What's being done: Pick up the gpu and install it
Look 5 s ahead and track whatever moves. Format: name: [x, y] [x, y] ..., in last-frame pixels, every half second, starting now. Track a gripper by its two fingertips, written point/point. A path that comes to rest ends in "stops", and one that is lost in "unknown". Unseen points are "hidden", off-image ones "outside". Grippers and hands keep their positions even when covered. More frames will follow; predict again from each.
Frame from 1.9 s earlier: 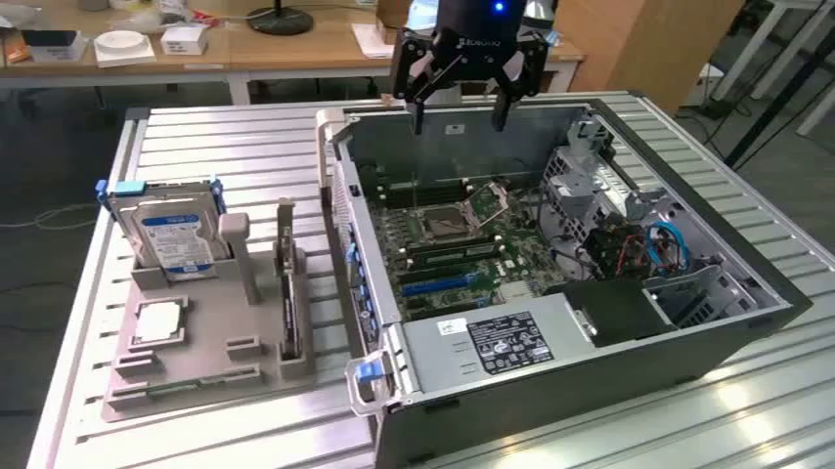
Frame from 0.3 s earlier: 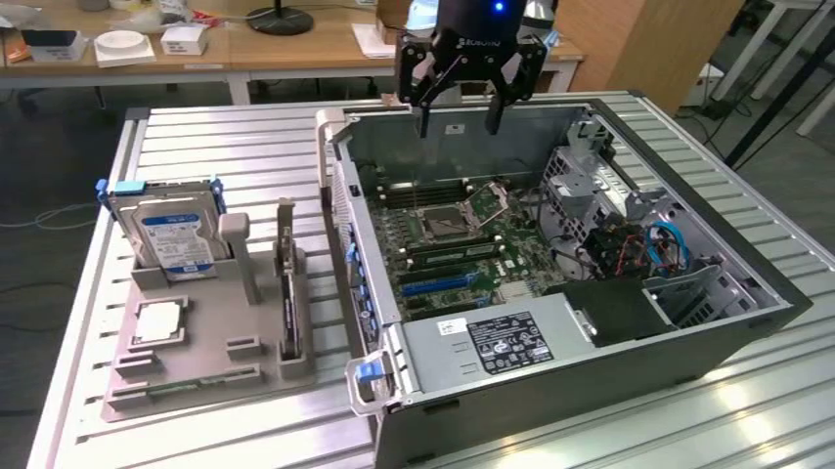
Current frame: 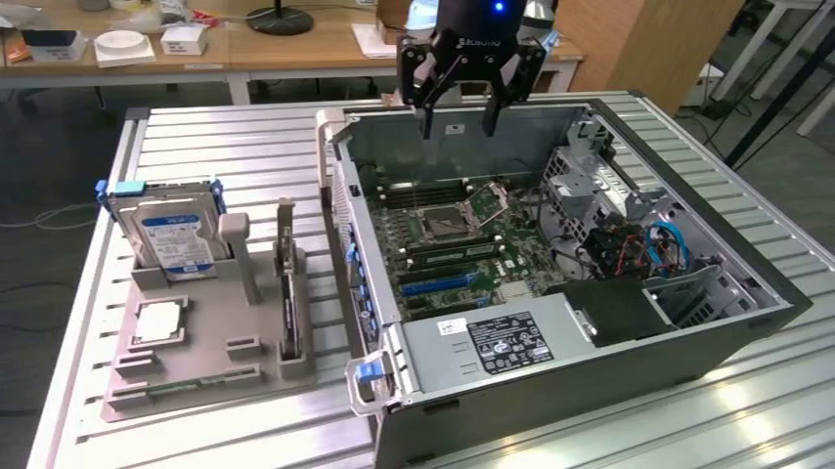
gripper: [484, 132]/[426, 135] [477, 135]/[433, 137] [469, 137]/[440, 139] [461, 139]/[447, 139] [453, 139]/[453, 139] [444, 141]/[443, 141] [437, 143]/[436, 143] [430, 145]/[429, 145] [420, 146]/[420, 146] [410, 148]/[410, 148] [400, 149]/[400, 149]

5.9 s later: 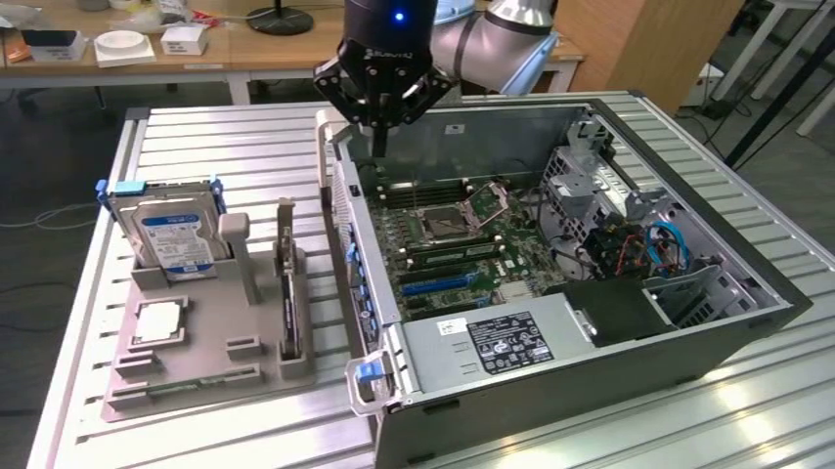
gripper: [379, 153]/[379, 153] [367, 155]/[366, 155] [355, 158]/[355, 158] [344, 160]/[343, 160] [334, 162]/[333, 162] [324, 164]/[323, 164] [313, 166]/[312, 166] [301, 168]/[301, 168] [287, 169]/[286, 169] stops

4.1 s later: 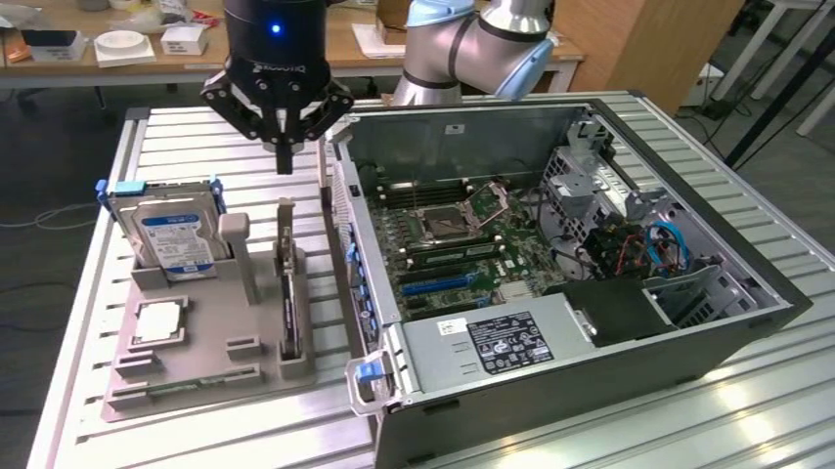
gripper: [287, 170]/[286, 170] [285, 170]/[285, 170] [284, 170]/[283, 170] [283, 170]/[283, 170] [289, 170]/[276, 170] [295, 170]/[268, 170] [296, 176]/[269, 176] [295, 186]/[268, 186] [292, 193]/[265, 193] [289, 199]/[262, 200] [289, 205]/[262, 206]

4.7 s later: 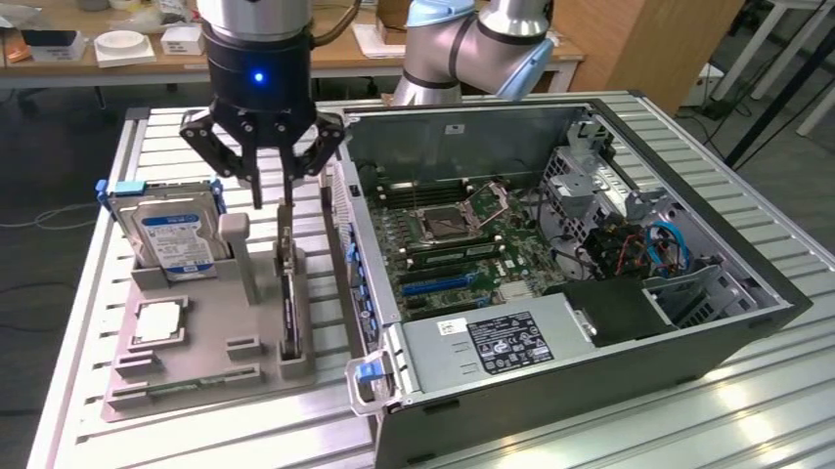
gripper: [288, 202]/[262, 203] [289, 207]/[262, 208] [290, 212]/[263, 213] [290, 217]/[264, 218] [291, 227]/[265, 228] [292, 236]/[266, 237] [294, 245]/[268, 246] [296, 251]/[269, 253] [297, 257]/[271, 258] [298, 263]/[272, 265] [299, 269]/[273, 271]

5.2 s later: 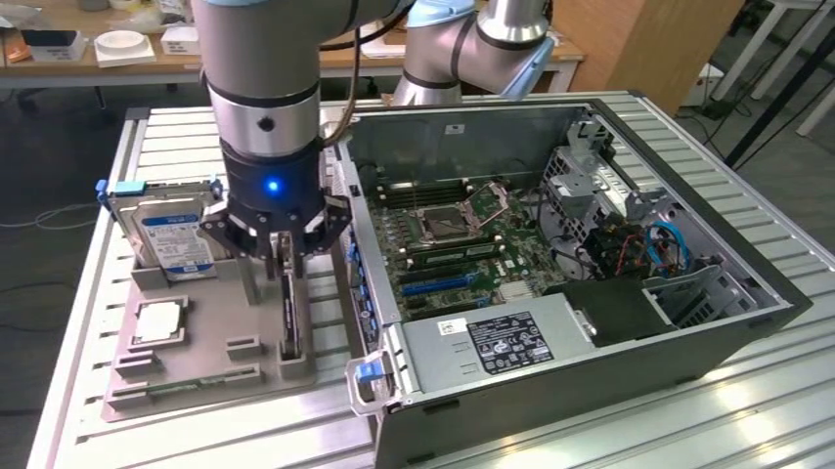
gripper: [299, 271]/[274, 273] [300, 276]/[275, 279] [301, 281]/[277, 284] [302, 286]/[278, 288] [303, 291]/[279, 293] [304, 294]/[280, 296] [304, 296]/[280, 298] stops

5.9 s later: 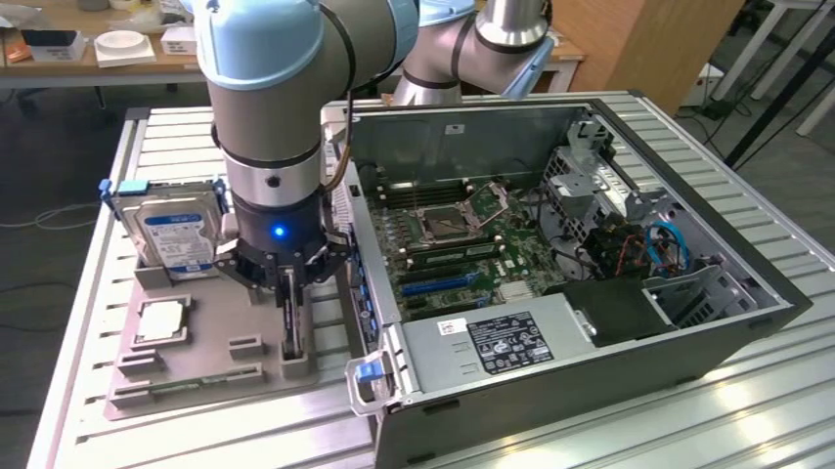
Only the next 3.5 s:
graphics card: [291, 288] [291, 288] [289, 283] [287, 275] [284, 262] [281, 249] [279, 236] [277, 223]
gripper: [299, 299]/[283, 301] [299, 299]/[283, 301] [298, 296]/[283, 297] [296, 284]/[281, 286] [294, 271]/[278, 273] [292, 258]/[276, 260] [290, 244]/[273, 245] [288, 229]/[270, 231]

